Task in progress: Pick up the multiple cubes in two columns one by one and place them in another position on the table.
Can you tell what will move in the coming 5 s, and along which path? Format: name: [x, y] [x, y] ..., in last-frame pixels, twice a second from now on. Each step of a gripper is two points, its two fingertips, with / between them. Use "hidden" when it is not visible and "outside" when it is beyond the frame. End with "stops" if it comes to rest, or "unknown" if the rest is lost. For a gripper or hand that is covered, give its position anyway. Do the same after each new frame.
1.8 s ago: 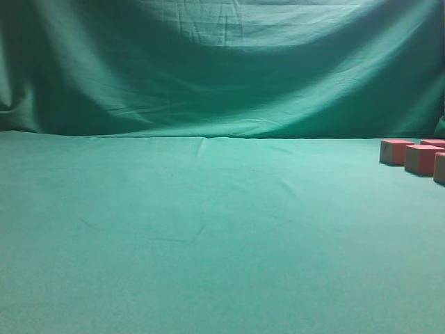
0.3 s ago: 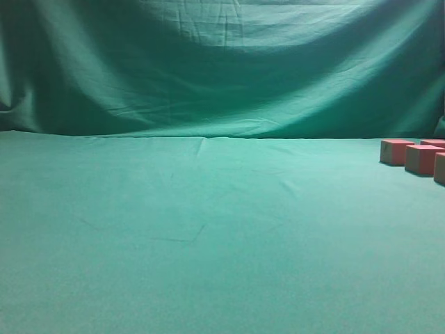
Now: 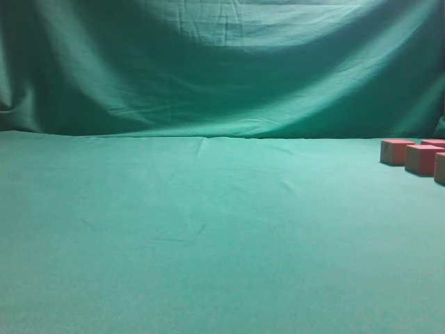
pink cube: hidden hidden hidden hidden hidden hidden hidden hidden hidden [388, 44] [331, 74]
black robot gripper: outside outside outside outside outside outside outside outside outside [364, 58]/[403, 52] [312, 87]/[343, 80]

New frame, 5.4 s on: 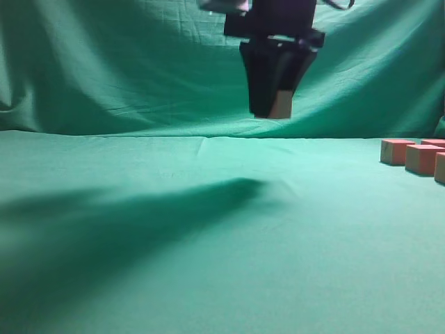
pink cube: [274, 104] [272, 149] [270, 150] [270, 150] [273, 157] stops
black robot gripper: [260, 115]/[284, 108] [260, 160]/[282, 153] [257, 161]/[280, 154] [257, 161]/[280, 154] [260, 168]/[283, 161] [250, 168]/[293, 155] [233, 78]/[283, 71] outside outside outside outside

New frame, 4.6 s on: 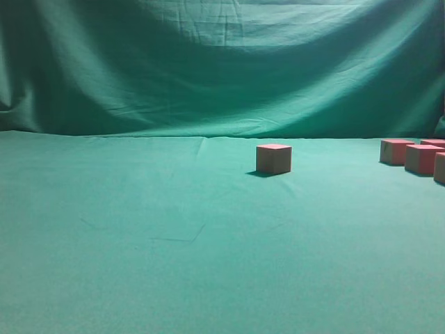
pink cube: hidden hidden hidden hidden hidden hidden [238, 71] [228, 120] [226, 142] [231, 149] [234, 155]
black robot gripper: outside outside outside outside outside outside [229, 76]/[247, 71] [222, 126]/[233, 121] [223, 148]/[231, 143] [227, 155]/[235, 150] [231, 159]/[239, 153]

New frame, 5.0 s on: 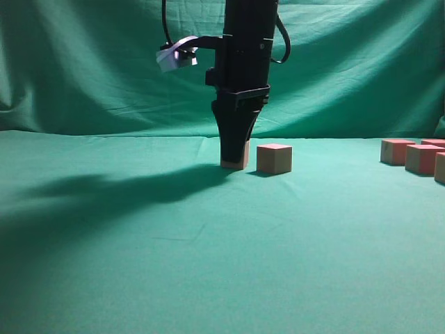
black robot gripper: [232, 161]/[238, 156] [221, 125]/[241, 117] [211, 89]/[243, 79] outside outside outside outside outside outside outside [250, 25]/[291, 21]

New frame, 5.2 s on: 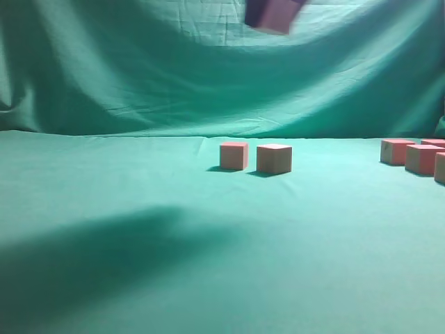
pink cube: [275, 15] [174, 76] [178, 109] [183, 143] [188, 150] [185, 156] stops
black robot gripper: [250, 25]/[291, 21] [153, 86]/[188, 83] [159, 120]/[193, 118] [166, 155]/[197, 152] [172, 162]/[203, 159] [169, 166]/[201, 162] [162, 166]/[202, 161] [164, 159]/[204, 151] outside outside outside

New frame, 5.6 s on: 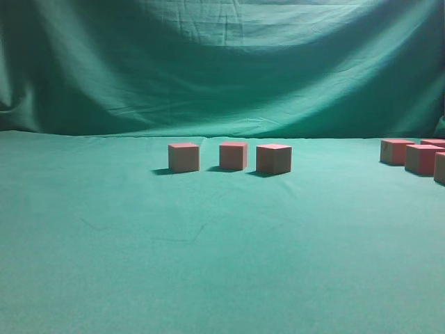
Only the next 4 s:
pink cube: hidden hidden hidden hidden hidden hidden [157, 72] [160, 107] [165, 153]
black robot gripper: outside outside outside outside outside outside [135, 77]/[175, 84] [140, 114]/[178, 117] [146, 161]/[182, 159]

